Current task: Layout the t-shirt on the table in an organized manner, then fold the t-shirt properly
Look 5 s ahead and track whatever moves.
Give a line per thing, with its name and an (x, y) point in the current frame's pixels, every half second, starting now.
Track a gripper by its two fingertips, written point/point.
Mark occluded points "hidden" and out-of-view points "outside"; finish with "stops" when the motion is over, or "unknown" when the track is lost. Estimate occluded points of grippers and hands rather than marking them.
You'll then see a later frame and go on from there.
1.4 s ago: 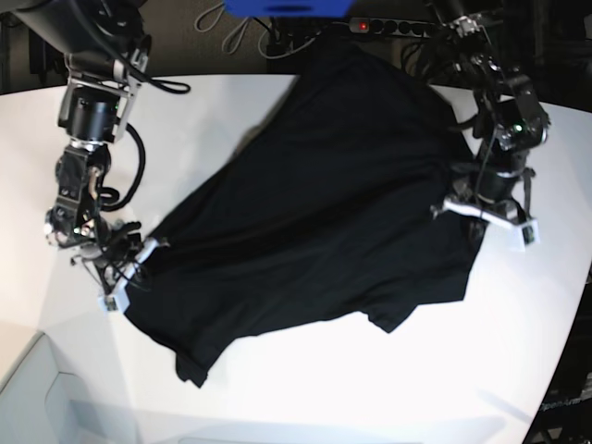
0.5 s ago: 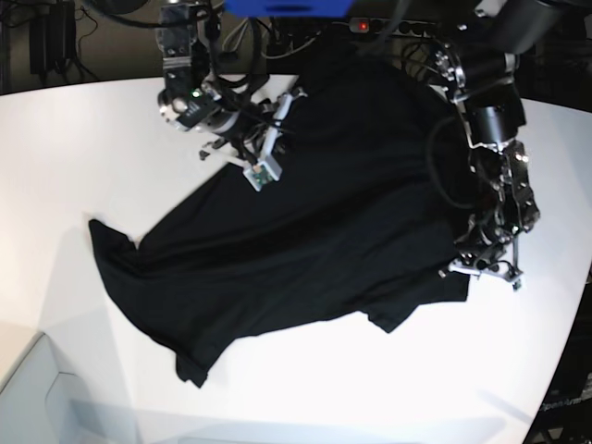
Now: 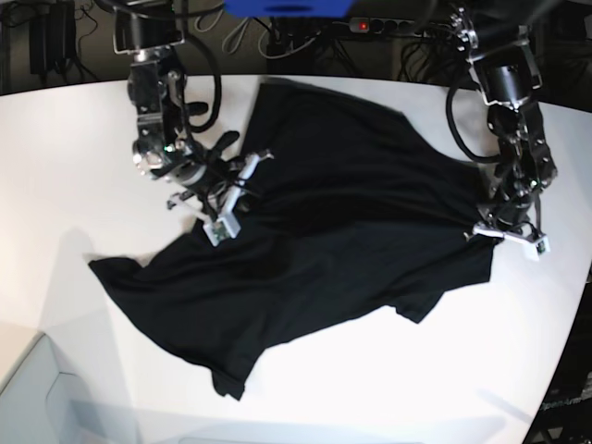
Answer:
black t-shirt: (305, 235) (298, 238) (290, 241) (282, 244) (274, 240) (266, 236) (264, 238) (248, 252) (223, 262) (199, 273) (189, 277)
robot's left gripper: (488, 235)/(488, 236) (460, 168)/(460, 169) (447, 270)/(447, 271) (414, 268)/(414, 268) (469, 217)/(469, 217) (445, 234)/(445, 234) (386, 306)/(386, 306) (401, 277)/(401, 277) (418, 237)/(417, 237) (436, 334)/(413, 337) (408, 356)/(369, 359)
robot's right gripper: (246, 199)/(245, 199) (171, 262)/(170, 262) (153, 261)/(152, 261) (215, 186)/(214, 186) (168, 241)/(167, 242) (116, 302)/(114, 302) (209, 183)/(208, 183) (195, 205)/(193, 206) (123, 240)/(122, 240) (119, 239)/(118, 239) (142, 196)/(141, 196)

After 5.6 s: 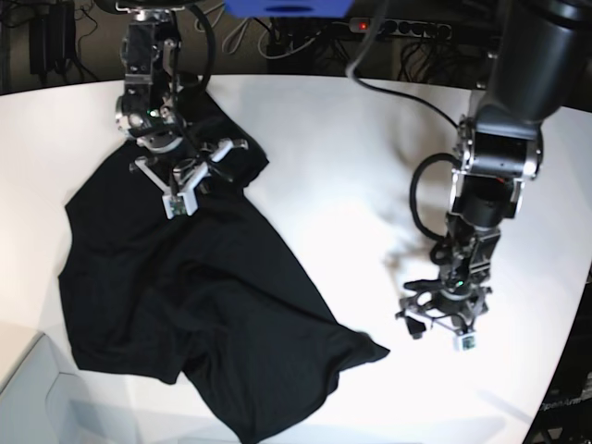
black t-shirt: (189, 277) (179, 263) (174, 257) (172, 255) (172, 255) (172, 255) (187, 256) (260, 248) (266, 242) stops
robot's left gripper: (444, 333)/(409, 342) (474, 330)/(439, 340) (426, 341)/(390, 349) (369, 310)/(330, 301) (379, 291)/(342, 279) (360, 297)/(358, 297) (388, 347)/(386, 347) (475, 241)/(474, 241) (498, 197)/(480, 205) (513, 190)/(492, 204) (480, 200)/(455, 206)
robot's right gripper: (210, 190)/(209, 190) (171, 146)/(170, 146) (140, 176)/(139, 177) (140, 187)/(139, 188) (140, 189)/(139, 189) (142, 187)/(140, 187) (141, 192)/(139, 192) (148, 186)/(147, 186) (150, 189)/(148, 189) (150, 183)/(149, 183) (155, 175)/(154, 175)

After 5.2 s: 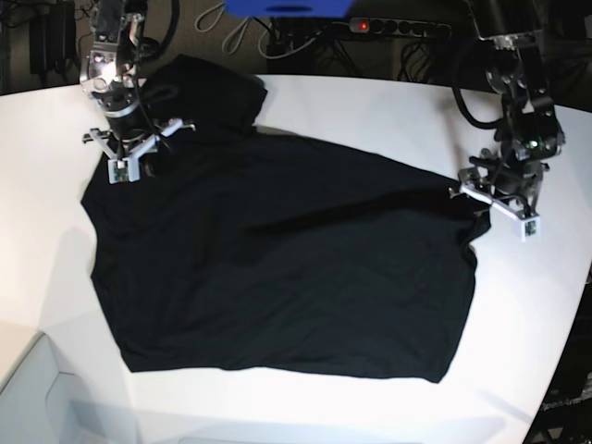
black t-shirt: (266, 242) (277, 238) (287, 234) (297, 229) (302, 222) (304, 219) (304, 219) (304, 219) (304, 218) (327, 213) (340, 209)
robot's left gripper: (492, 207)/(467, 213) (486, 220)/(477, 222) (509, 226)/(508, 226) (528, 175)/(527, 176) (526, 160)/(516, 174) (569, 193)/(560, 212) (501, 252)/(491, 270) (500, 235)/(489, 252) (460, 227)/(454, 233) (447, 218)/(442, 225) (441, 222)/(435, 229)
robot's right gripper: (155, 175)/(154, 175) (155, 175)/(154, 175) (156, 175)/(155, 175) (156, 180)/(155, 180) (157, 181)/(156, 181) (145, 230)/(130, 232) (144, 313)/(118, 310) (147, 295)/(128, 292) (131, 305)/(129, 305) (222, 240)/(220, 241) (289, 147)/(277, 163)

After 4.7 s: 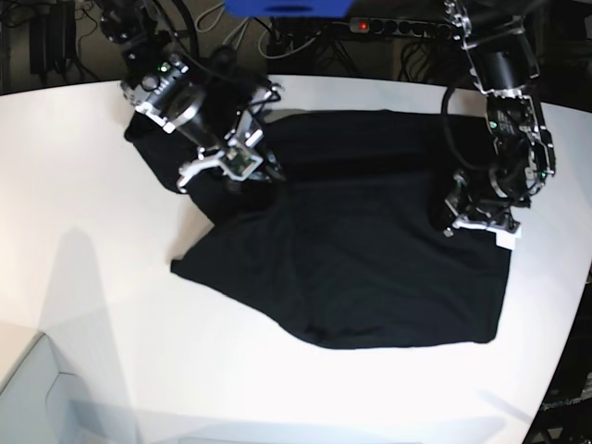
black t-shirt: (340, 210) (339, 208) (338, 206) (337, 206) (336, 207) (336, 208) (329, 211) (324, 213) stops
robot's right gripper: (280, 179)/(278, 181) (283, 177)/(265, 198) (245, 226)/(224, 238) (206, 245)/(178, 252) (221, 247)/(194, 255) (211, 288)/(210, 289) (190, 377)/(189, 378) (198, 290)/(180, 299) (195, 304)/(170, 313) (208, 288)/(186, 294) (139, 362)/(114, 357)

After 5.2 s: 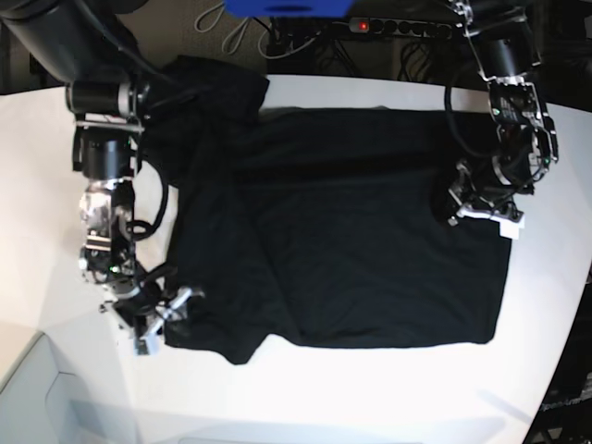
black t-shirt: (322, 216) (323, 216) (318, 215) (315, 210) (315, 209) (314, 212) (313, 216) (310, 216) (308, 220) (308, 215) (309, 222)
robot's left gripper: (444, 210)/(438, 216) (445, 210)/(440, 216) (448, 209)/(442, 215) (468, 224)/(461, 229) (466, 223)/(460, 229) (474, 224)/(467, 230) (480, 247)/(473, 253) (484, 210)/(477, 215) (488, 208)/(480, 213) (495, 223)/(488, 229) (495, 188)/(487, 193)
robot's right gripper: (183, 337)/(158, 339) (214, 279)/(191, 285) (180, 314)/(157, 314) (170, 337)/(146, 338) (208, 263)/(182, 270) (186, 284)/(162, 288) (177, 321)/(151, 332) (214, 223)/(187, 235) (234, 177)/(207, 189) (234, 154)/(207, 166) (223, 180)/(196, 190)

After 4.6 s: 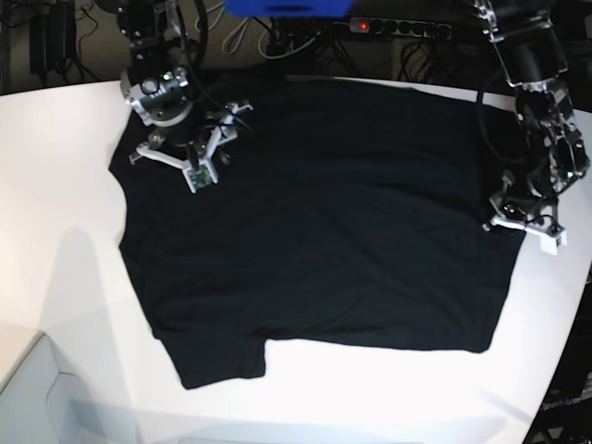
black t-shirt: (308, 215) (309, 223) (299, 238) (287, 251) (285, 249) (293, 247) (299, 245) stops
robot's left gripper: (499, 226)/(491, 232) (496, 189)/(488, 193) (473, 210)/(465, 216) (465, 224)/(458, 230) (460, 173)/(453, 179) (496, 178)/(488, 183) (520, 202)/(512, 208) (547, 181)/(541, 187) (557, 144)/(541, 161) (526, 145)/(507, 158) (513, 144)/(506, 149)
robot's right gripper: (228, 160)/(200, 172) (222, 185)/(196, 196) (203, 232)/(178, 242) (181, 236)/(155, 246) (190, 209)/(164, 220) (186, 179)/(158, 189) (197, 141)/(168, 151) (153, 125)/(124, 127) (166, 113)/(138, 115) (164, 114)/(161, 114) (164, 114)/(161, 114)

